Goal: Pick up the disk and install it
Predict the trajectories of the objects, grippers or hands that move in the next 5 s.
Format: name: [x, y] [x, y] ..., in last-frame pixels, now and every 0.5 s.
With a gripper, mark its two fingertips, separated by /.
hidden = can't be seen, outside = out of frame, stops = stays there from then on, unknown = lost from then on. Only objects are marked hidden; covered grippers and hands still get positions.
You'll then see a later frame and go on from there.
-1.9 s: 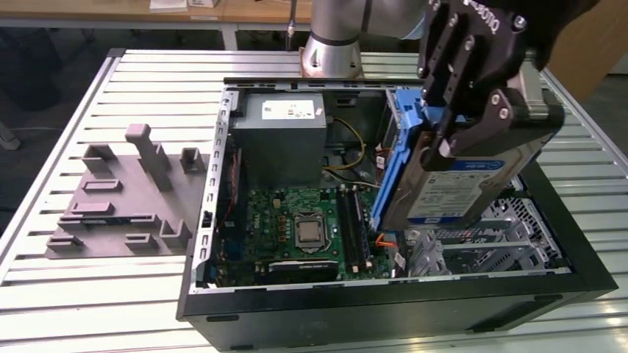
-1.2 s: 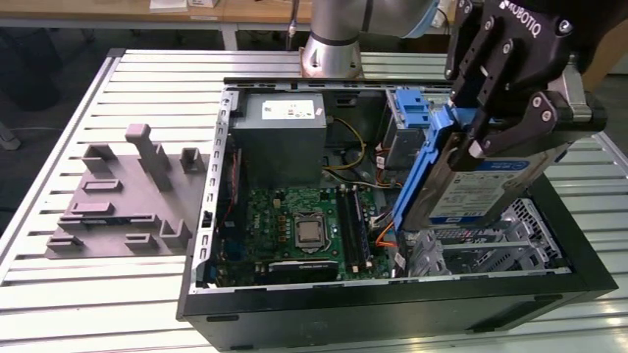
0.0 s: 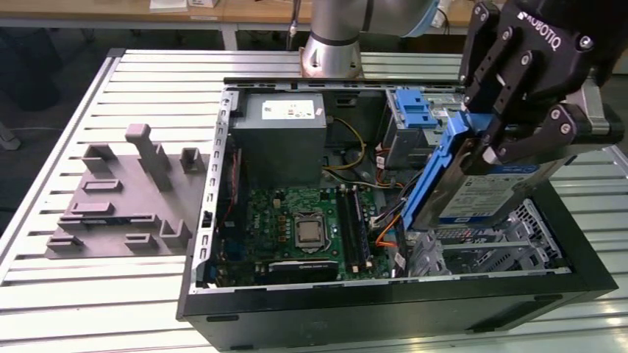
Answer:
hard disk in blue caddy: [489, 175] [498, 177] [506, 178] [513, 179] [514, 182] [515, 184] [515, 186] [516, 189] stops
gripper: [464, 143]/[476, 167] [477, 145]/[489, 169] [479, 146]/[491, 170] [489, 147]/[501, 171] [496, 149]/[509, 173] [499, 153]/[511, 177] [500, 156]/[512, 180] [501, 157]/[514, 181] stops

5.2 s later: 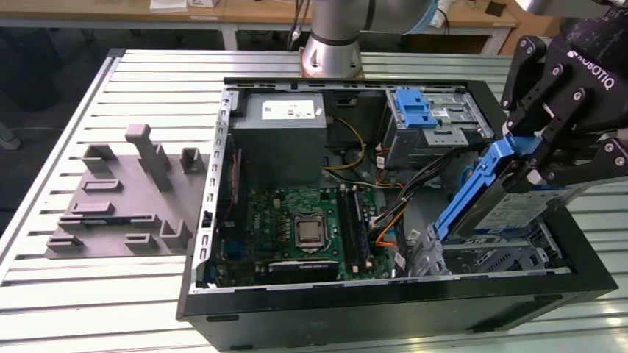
hard disk in blue caddy: [516, 192] [515, 193] [514, 195] [513, 197] [511, 199] [510, 200] [510, 200] [509, 202] [505, 206] [501, 210] [498, 213]
gripper: [502, 161]/[514, 185] [501, 163]/[513, 187] [499, 165]/[512, 188] [498, 167]/[510, 190] [496, 169]/[508, 193] [495, 170]/[507, 193] [495, 170]/[507, 193] [495, 171]/[506, 194] [491, 176]/[502, 199] [487, 181]/[498, 204] [485, 184]/[495, 207]

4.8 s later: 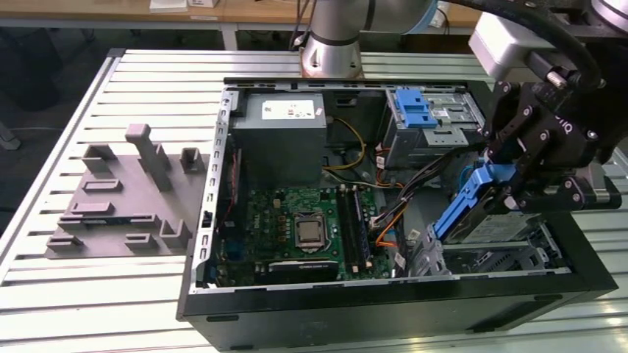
hard disk in blue caddy: [498, 213] [498, 213] [496, 214] [493, 218] [490, 221] [488, 224] [486, 226] [483, 229] [482, 231] [480, 233] [478, 235]
gripper: [485, 184]/[496, 207] [485, 184]/[495, 207] [483, 186]/[493, 209] [480, 190]/[490, 212] [478, 193]/[487, 215] [475, 196]/[485, 218] [474, 199]/[483, 221] [471, 202]/[481, 224] [470, 205]/[478, 227] [468, 208]/[476, 230] [466, 210]/[475, 232]

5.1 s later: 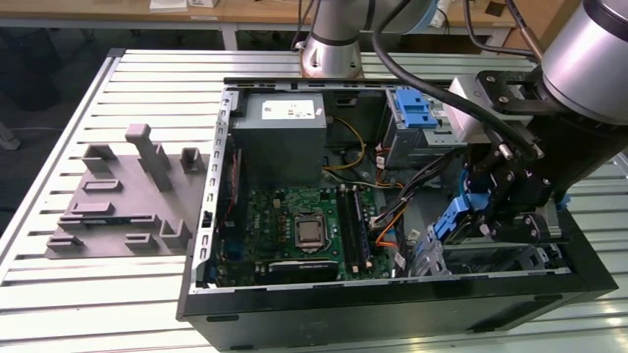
hard disk in blue caddy: [478, 235] [471, 242] [465, 248] [459, 253] stops
gripper: [466, 210]/[475, 232] [466, 211]/[474, 233] [464, 207]/[476, 237] [464, 205]/[477, 238] [465, 210]/[474, 234] [468, 217]/[471, 227] [469, 222]/[470, 222] [470, 222]/[470, 223] [470, 222]/[470, 223] [472, 222]/[472, 222] [487, 221]/[488, 221]

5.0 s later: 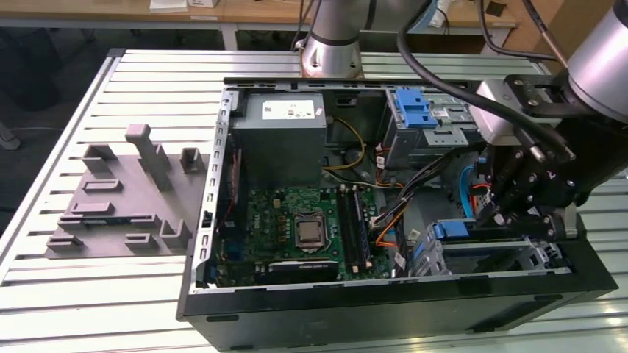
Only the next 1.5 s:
gripper: [487, 221]/[488, 221] [490, 213]/[490, 214] [491, 201]/[491, 202] [498, 197]/[498, 197]

